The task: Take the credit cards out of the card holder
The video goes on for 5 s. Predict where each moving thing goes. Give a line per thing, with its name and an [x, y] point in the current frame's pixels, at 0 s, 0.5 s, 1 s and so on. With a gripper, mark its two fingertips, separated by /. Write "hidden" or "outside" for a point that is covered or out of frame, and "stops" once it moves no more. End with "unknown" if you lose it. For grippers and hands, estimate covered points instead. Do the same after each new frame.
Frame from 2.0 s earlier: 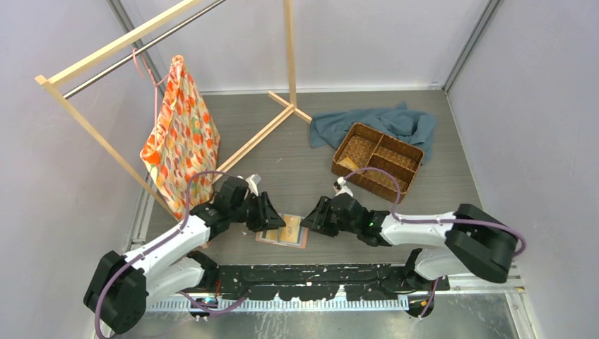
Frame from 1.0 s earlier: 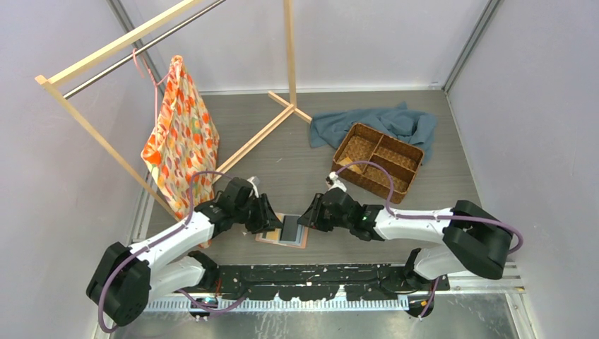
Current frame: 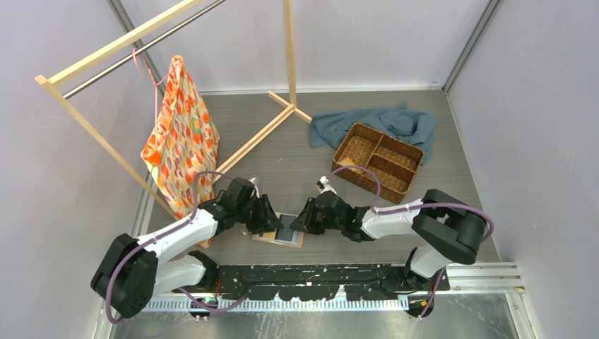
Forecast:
robot's left gripper: [275, 229]/[282, 226] [272, 232]/[280, 228] [274, 232]/[278, 231] [275, 234]/[275, 233] [273, 234]/[274, 234] [272, 234]/[272, 234] [270, 232]/[270, 231] [269, 229]/[272, 227] [268, 228]/[272, 227] [267, 228]/[271, 226] [260, 227]/[265, 225]
robot's right gripper: [291, 226]/[294, 227] [288, 225]/[291, 226] [288, 225]/[291, 226] [288, 225]/[291, 226] [288, 225]/[291, 225] [292, 226]/[295, 227] [306, 226]/[311, 227] [297, 222]/[301, 224] [287, 220]/[291, 221] [282, 221]/[285, 222] [280, 221]/[283, 222]

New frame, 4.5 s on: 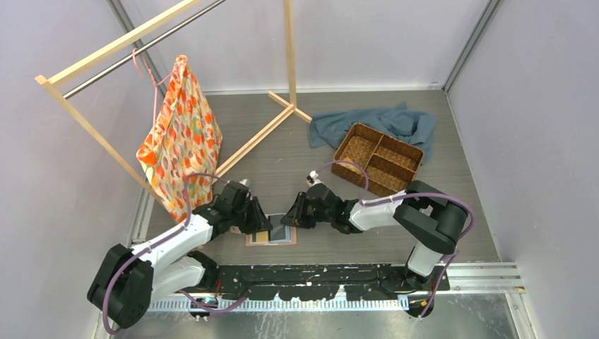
robot's left gripper: [267, 228]/[271, 226] [261, 227]/[265, 226] [257, 230]/[261, 228] [246, 230]/[253, 227] [250, 228]/[257, 225] [255, 227]/[261, 224] [258, 228]/[264, 225] [259, 230]/[265, 227] [253, 235]/[261, 230] stops
robot's right gripper: [282, 221]/[285, 222] [280, 221]/[283, 222] [277, 223]/[280, 224] [277, 223]/[280, 224] [277, 223]/[280, 224] [274, 225]/[277, 226] [273, 226]/[276, 227] [269, 227]/[272, 227] [273, 227]/[276, 228] [296, 223]/[303, 226] [285, 221]/[290, 225]

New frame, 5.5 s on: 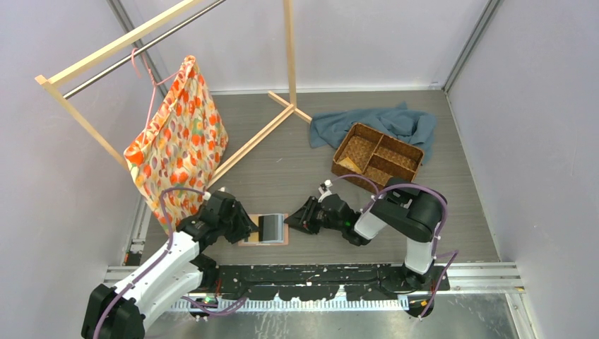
tan card holder: [263, 229] [261, 229] [259, 228] [260, 229] [261, 229] [260, 229] [268, 229] [274, 229] [277, 220] stops
black credit card: [267, 228] [265, 228] [265, 228] [265, 228] [265, 228] [265, 228] [272, 229] [279, 227] [282, 218] stops
robot's left gripper: [249, 234]/[257, 229] [249, 234]/[257, 229] [249, 234]/[257, 228] [249, 234]/[257, 228] [249, 234]/[257, 228] [249, 234]/[257, 228] [250, 239]/[259, 233] [264, 228]/[275, 219] [273, 220]/[282, 210] stops
robot's right gripper: [284, 221]/[287, 224] [282, 222]/[285, 224] [273, 224]/[277, 227] [274, 228]/[278, 230] [274, 228]/[278, 231] [274, 229]/[275, 230] [281, 229]/[282, 229] [289, 227]/[289, 227] [292, 218]/[292, 219] stops

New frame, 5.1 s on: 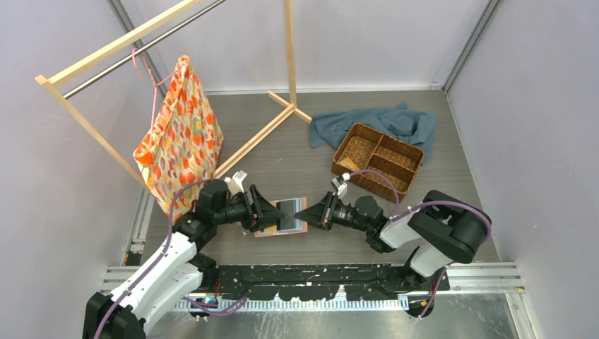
tan card holder: [280, 217] [281, 215] [282, 212] [283, 212] [286, 213] [289, 216] [289, 216] [287, 217] [289, 223] [291, 229] [291, 229]
black credit card: [285, 215] [286, 213] [287, 210] [285, 210] [282, 211] [279, 213] [279, 214] [278, 213] [274, 210] [273, 204] [282, 198]
robot's left gripper: [277, 221]/[283, 214] [280, 219]/[281, 217] [281, 216]/[281, 216] [277, 214]/[277, 214] [273, 215]/[273, 215] [271, 218]/[271, 218] [271, 218]/[272, 218] [275, 215]/[275, 215] [268, 211]/[268, 211] [269, 210]/[269, 210] [279, 202]/[279, 202]
robot's right gripper: [295, 216]/[296, 217] [297, 212]/[297, 213] [297, 211]/[297, 211] [298, 210]/[298, 211] [301, 211]/[301, 212] [304, 214]/[304, 215] [303, 215]/[304, 216] [302, 214]/[302, 215] [302, 218]/[303, 219] [311, 224]/[319, 233] [333, 202]/[350, 209]

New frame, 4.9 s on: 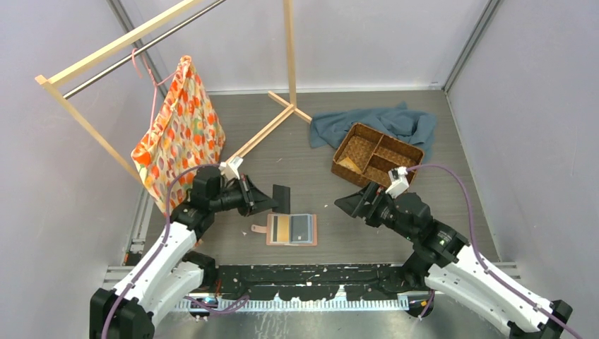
black credit card: [282, 199] [285, 196] [289, 193] [316, 180] [361, 158] [396, 173] [404, 179] [404, 181] stops
robot's left gripper: [277, 204]/[278, 203] [284, 199]/[284, 199] [285, 198]/[285, 198] [285, 198]/[285, 198] [275, 201]/[286, 193] [271, 207]/[283, 199] stops
robot's right gripper: [336, 202]/[352, 209] [301, 192]/[312, 199] [293, 189]/[296, 192] [294, 192]/[294, 192] [349, 154]/[349, 154] [406, 171]/[406, 171] [408, 174]/[408, 174] [407, 176]/[407, 176] [407, 181]/[407, 181] [407, 186]/[407, 186] [403, 186]/[409, 187]

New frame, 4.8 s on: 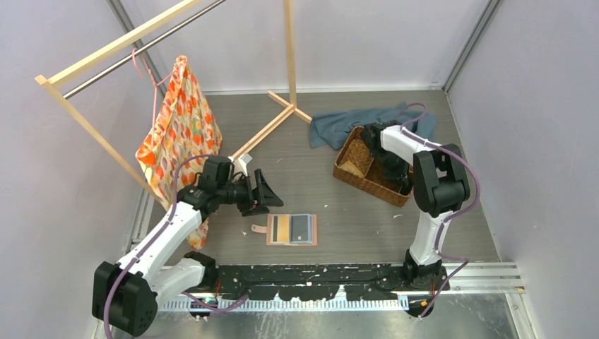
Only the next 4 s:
robot's right gripper: [404, 186]/[409, 186] [399, 182]/[407, 184] [397, 179]/[407, 182] [403, 186]/[407, 187] [407, 183]/[407, 183] [405, 175]/[405, 175] [399, 171]/[399, 171] [392, 170]/[392, 170] [387, 184]/[387, 184]

